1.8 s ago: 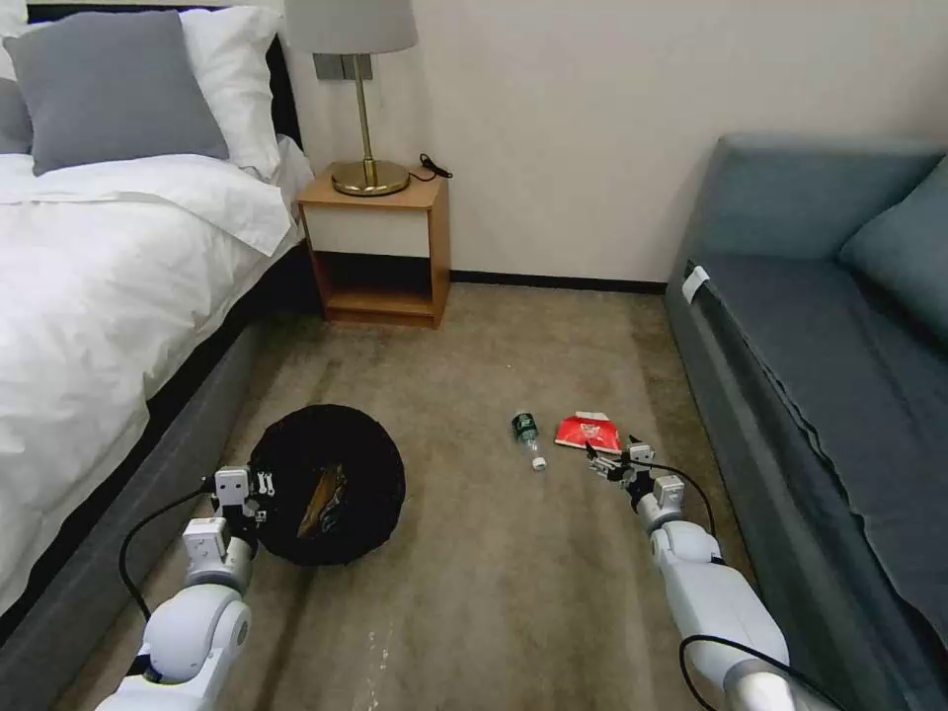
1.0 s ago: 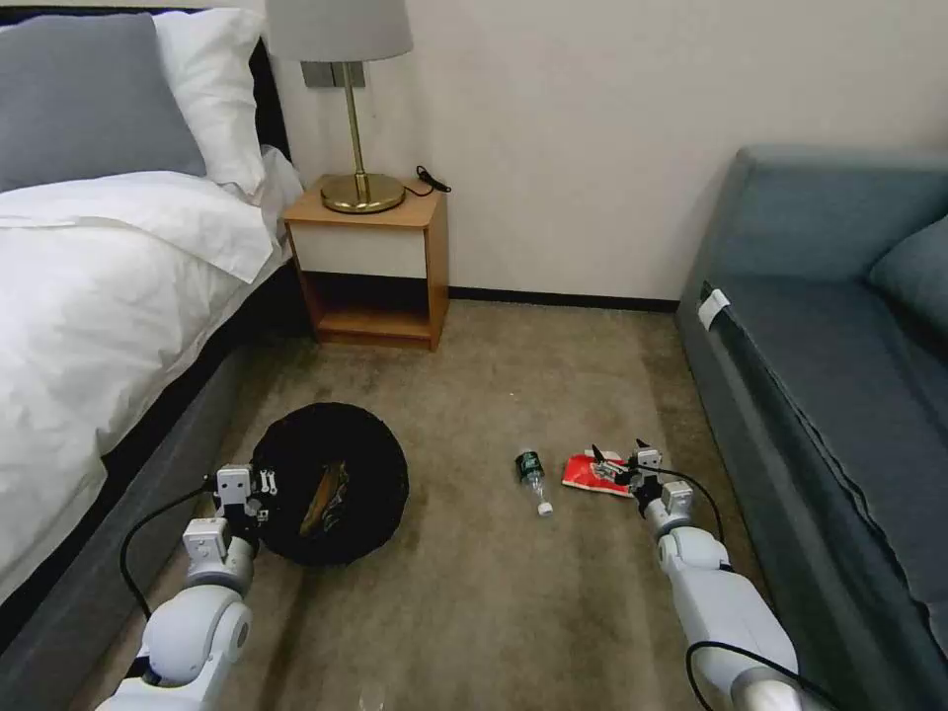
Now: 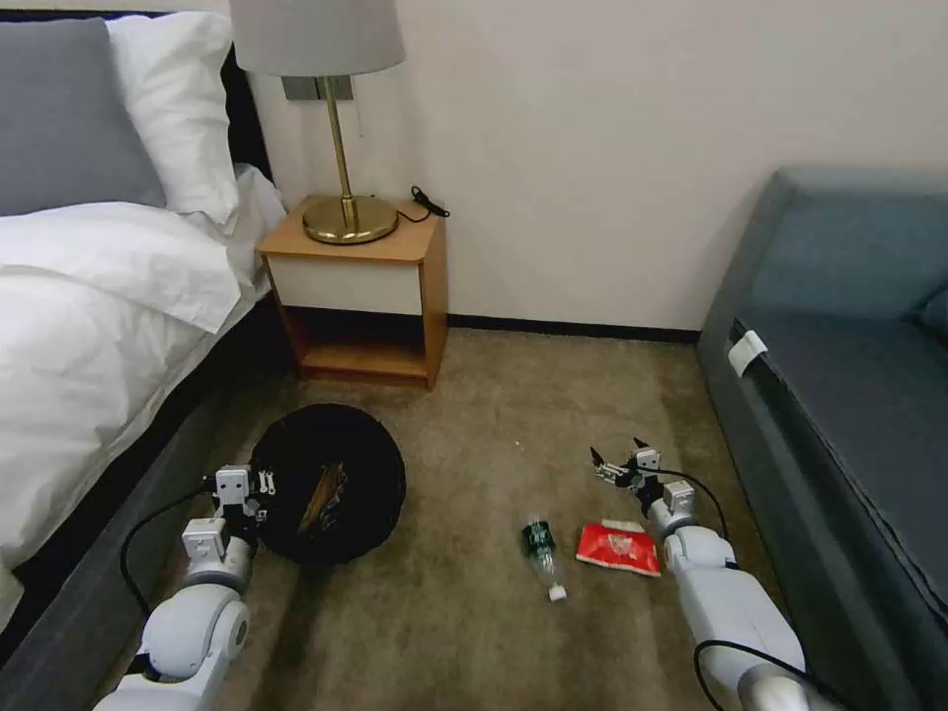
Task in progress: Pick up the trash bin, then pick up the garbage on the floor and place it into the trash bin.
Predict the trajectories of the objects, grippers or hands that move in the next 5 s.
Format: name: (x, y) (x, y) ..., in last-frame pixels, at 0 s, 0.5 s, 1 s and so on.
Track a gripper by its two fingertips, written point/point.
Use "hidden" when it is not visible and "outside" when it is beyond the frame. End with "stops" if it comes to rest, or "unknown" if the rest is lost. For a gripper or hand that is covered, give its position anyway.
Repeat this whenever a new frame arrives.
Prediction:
plastic bottle with green label: (542, 554) (543, 558) (544, 563) (545, 567) (545, 567) (545, 567) (544, 570) (540, 568) (538, 565) (541, 554) (542, 515)
robot's right gripper: (636, 442)/(593, 451) (622, 419)/(581, 436) (589, 422)/(556, 451) (570, 469)/(544, 507) (565, 503)/(542, 544) (544, 530)/(523, 573) (548, 536)/(527, 579) (552, 539)/(532, 582) (543, 552)/(532, 577) (540, 555)/(536, 564) (543, 525)/(538, 534)

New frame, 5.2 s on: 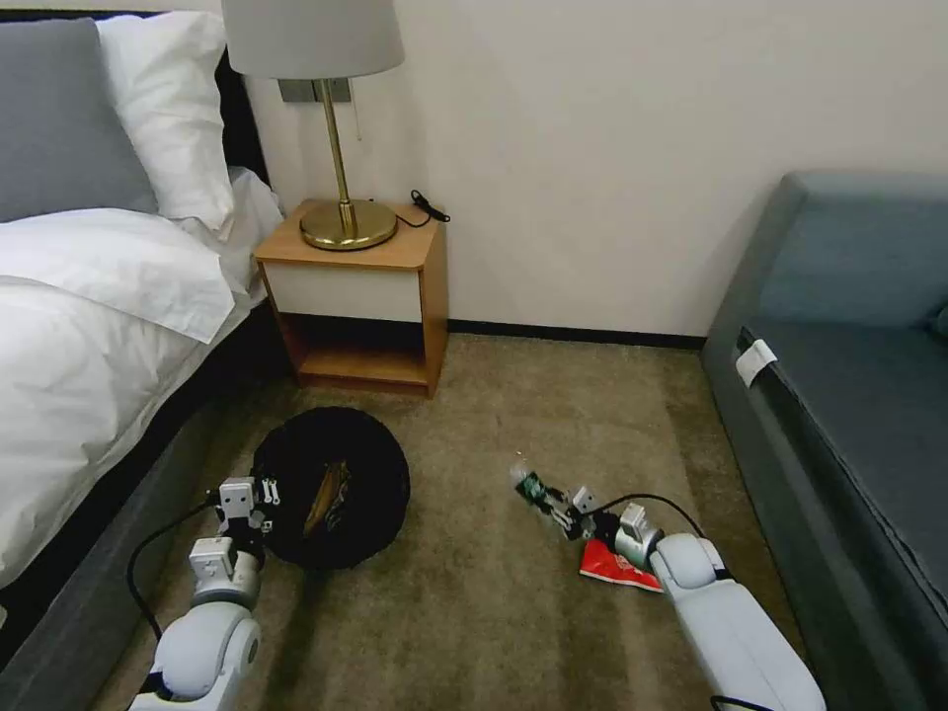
trash bin with black liner: (332, 487) (345, 480) (351, 475) (361, 474) (358, 475) (353, 478) (347, 480) (342, 485) (338, 486) (344, 488) (348, 491)
plastic bottle with green label: (542, 499) (501, 431) (434, 401) (382, 429) (366, 454) (364, 465) (360, 476) (356, 486) stops
robot's left gripper: (266, 462)/(269, 462) (279, 453)/(282, 452) (286, 449)/(288, 449) (294, 448)/(297, 448) (294, 448)/(297, 448) (288, 454)/(291, 454) (284, 453)/(287, 453) (276, 459)/(279, 459) (273, 461)/(275, 461) (280, 462)/(283, 462) (283, 464)/(286, 464)
robot's right gripper: (543, 497)/(537, 504) (497, 423)/(489, 430) (436, 401)/(427, 407) (379, 428)/(371, 435) (369, 459)/(361, 466) (383, 456)/(354, 482) (394, 450)/(354, 488) (419, 427)/(380, 464) (515, 404)/(479, 435) (606, 447)/(572, 482) (612, 515)/(584, 555)

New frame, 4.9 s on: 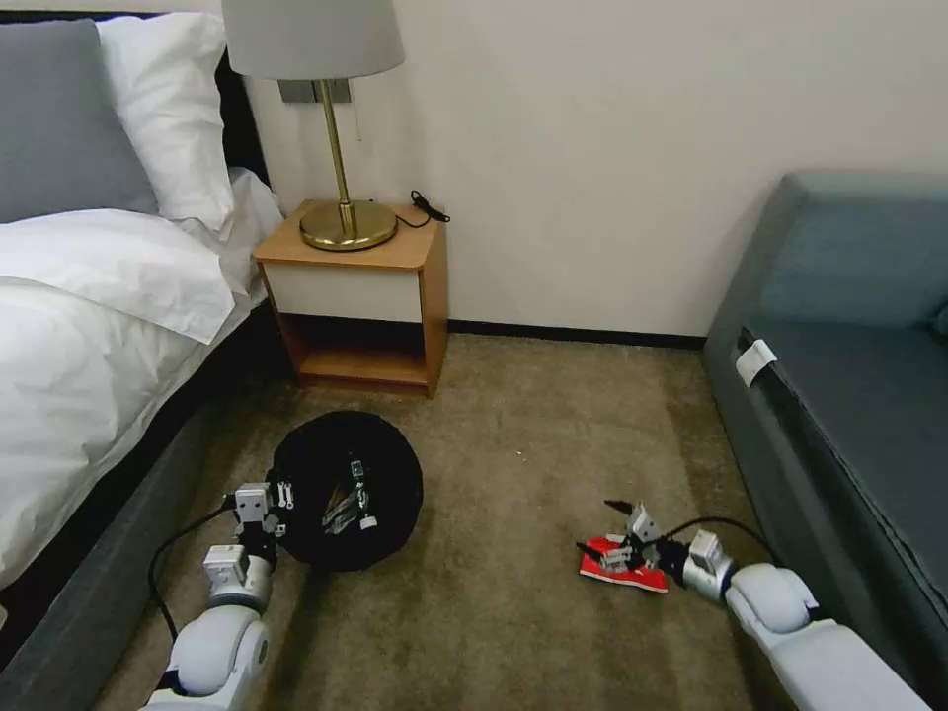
red snack bag: (624, 563) (624, 563) (624, 563) (624, 563) (619, 564) (615, 564) (616, 559) (605, 536) (547, 497) (490, 459) (436, 433)
robot's right gripper: (609, 504)/(580, 544) (626, 528)/(597, 566) (636, 533)/(608, 571) (638, 537)/(611, 575) (632, 542)/(608, 577) (624, 552)/(613, 569) (621, 558)/(621, 558) (620, 530)/(620, 531) (598, 483)/(598, 483) (528, 436)/(528, 436) (443, 431)/(443, 431)

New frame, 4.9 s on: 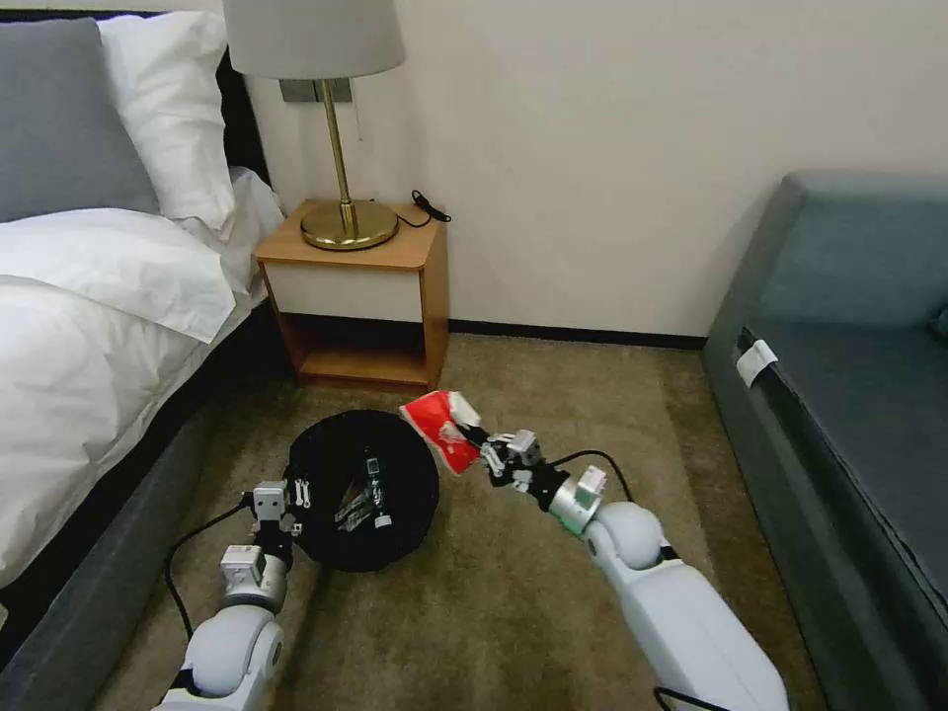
trash bin with black liner: (364, 490) (365, 490) (366, 491) (367, 492) (365, 493) (364, 493) (362, 491) (364, 484) (370, 473) (375, 462) (379, 465)
plastic bottle with green label: (376, 487) (378, 487) (380, 488) (380, 489) (379, 490) (377, 490) (374, 488) (378, 484) (386, 477) (394, 471) (396, 473)
red snack bag: (444, 428) (402, 453) (371, 476) (379, 492) (376, 495) (374, 496) (372, 494) (376, 487) (383, 476) stops
robot's left gripper: (301, 460)/(303, 460) (303, 462)/(306, 463) (304, 461)/(307, 461) (304, 461)/(307, 461) (302, 464)/(304, 464) (300, 464)/(303, 464) (296, 463)/(299, 463) (301, 454)/(303, 454) (294, 452)/(296, 451) (310, 470)/(311, 469) (312, 476)/(321, 467)
robot's right gripper: (458, 429)/(458, 430) (403, 455)/(403, 455) (388, 478)/(388, 479) (397, 472)/(383, 490) (433, 445)/(398, 481) (499, 416)/(455, 439) (578, 432)/(533, 444) (611, 440)/(566, 449) (619, 441)/(573, 449) stops

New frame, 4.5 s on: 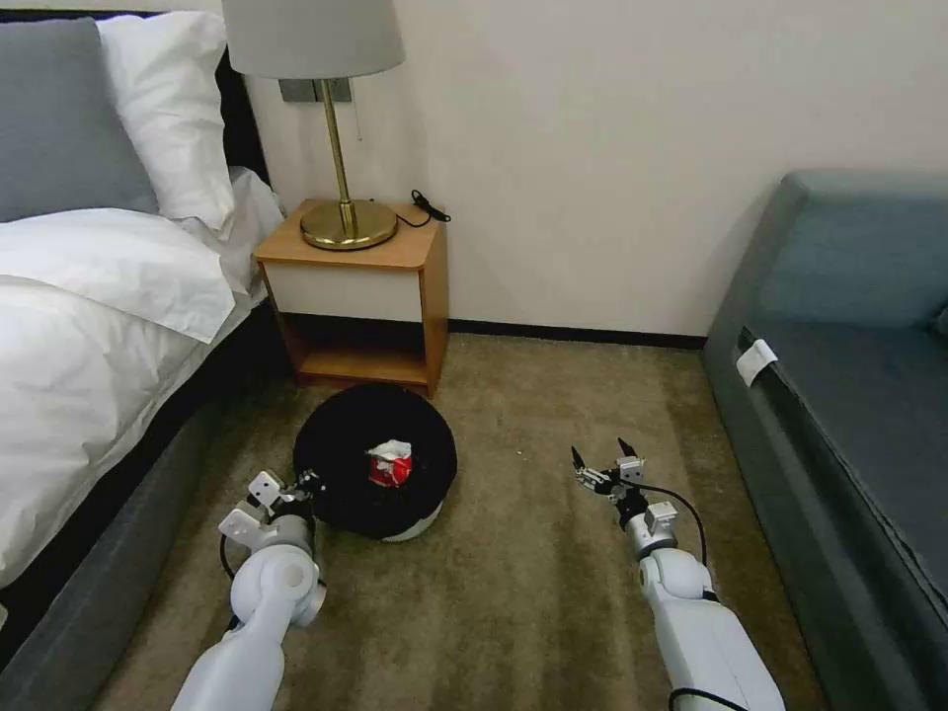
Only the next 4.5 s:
red snack bag: (390, 465) (384, 470) (378, 474) stops
robot's left gripper: (310, 470)/(311, 469) (312, 476)/(321, 467) (290, 494)/(323, 461) (266, 482)/(312, 451) (259, 449)/(320, 440) (273, 456)/(336, 456) (292, 461)/(357, 462) (303, 457)/(369, 459) stops

